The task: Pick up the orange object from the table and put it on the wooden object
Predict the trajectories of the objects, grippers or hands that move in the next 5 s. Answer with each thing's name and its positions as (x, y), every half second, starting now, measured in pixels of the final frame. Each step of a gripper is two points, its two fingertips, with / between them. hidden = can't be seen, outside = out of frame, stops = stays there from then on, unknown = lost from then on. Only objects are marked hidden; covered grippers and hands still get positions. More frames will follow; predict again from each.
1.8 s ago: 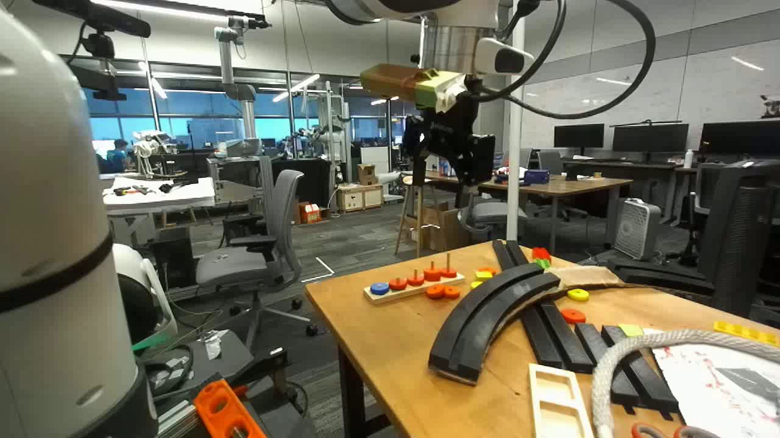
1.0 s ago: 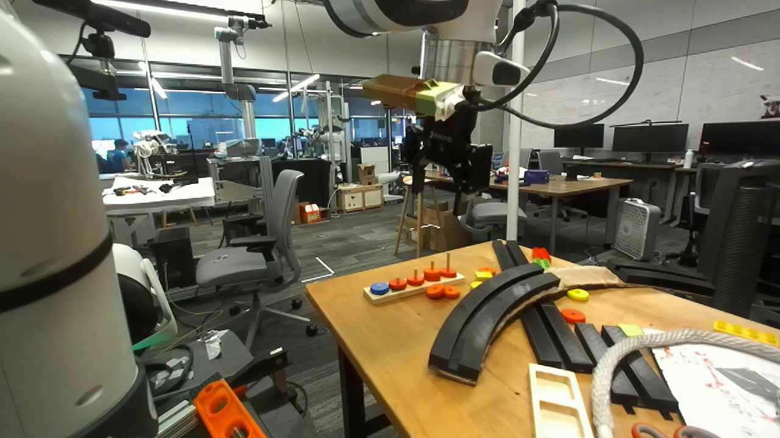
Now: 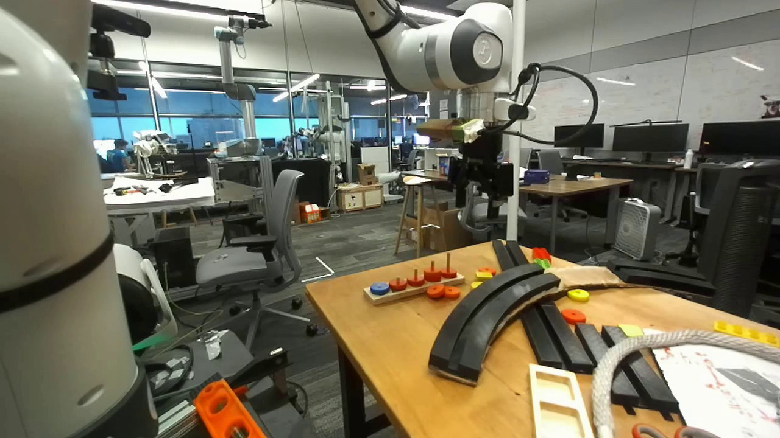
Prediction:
gripper: (493, 219)/(462, 208) (488, 218)/(460, 206) (479, 233)/(454, 214) (479, 255)/(456, 233) (475, 262)/(453, 240) (476, 267)/(455, 244) (483, 266)/(461, 244) (492, 269)/(470, 247) (494, 270)/(472, 249) (494, 275)/(472, 253) (496, 279)/(474, 259)

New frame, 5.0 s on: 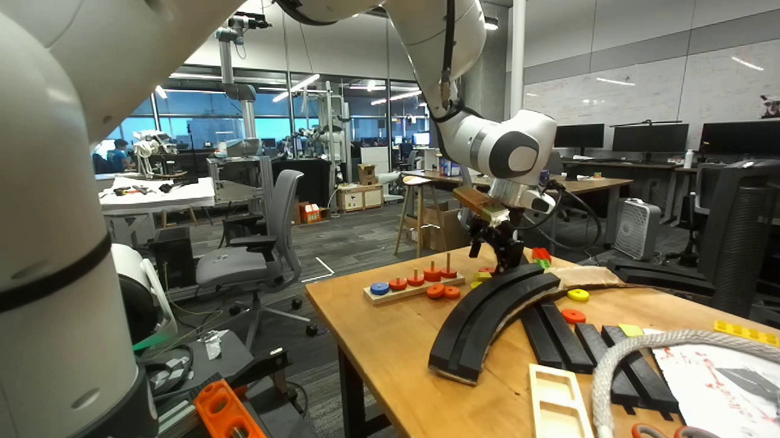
orange ring: (486, 271) (486, 271) (486, 271) (487, 270) (490, 266) (492, 257) (484, 248) (467, 246) (449, 249) (429, 255) (417, 259)
gripper: (496, 279)/(474, 259) (497, 280)/(474, 262) (497, 281)/(475, 264) (496, 279)/(485, 271) (496, 278)/(485, 271) (505, 260)/(493, 255) (493, 252)/(482, 248) (477, 250)/(465, 246) (458, 252)/(446, 248) (439, 259)/(427, 254) (423, 268)/(410, 261)

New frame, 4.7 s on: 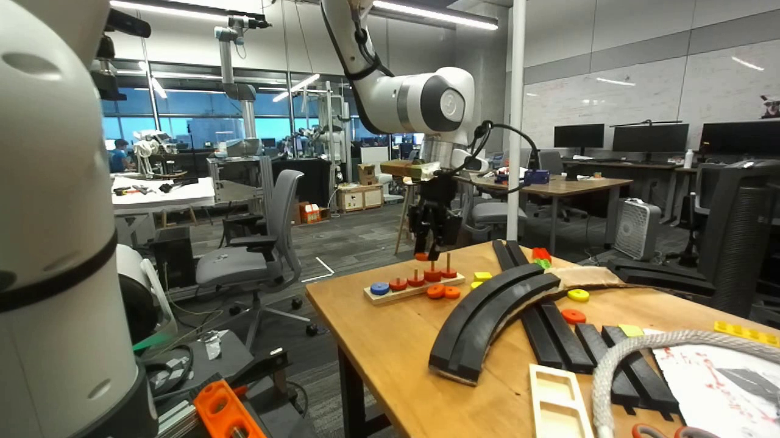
orange ring: (423, 257) (415, 260) (406, 264) (401, 267) (400, 269) (399, 272) (397, 274) (398, 274) (398, 276) (397, 280) (396, 282)
gripper: (433, 262)/(420, 256) (420, 269)/(406, 262) (413, 272)/(399, 263) (408, 274)/(394, 265) (408, 277)/(394, 268) (407, 279)/(393, 270) (405, 281)/(392, 272) (405, 281)/(392, 271) (406, 284)/(392, 275) (405, 289)/(391, 278) (418, 289)/(392, 269)

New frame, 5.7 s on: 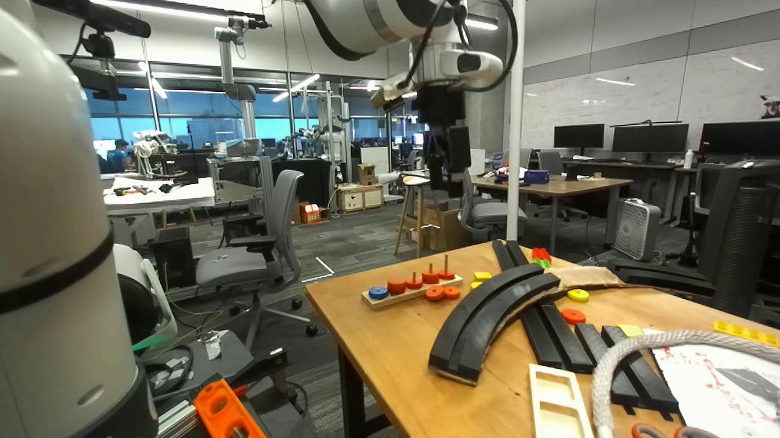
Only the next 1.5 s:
gripper: (456, 197)/(438, 190) (437, 159)/(437, 152) (385, 128)/(379, 129) (345, 109)/(324, 120)

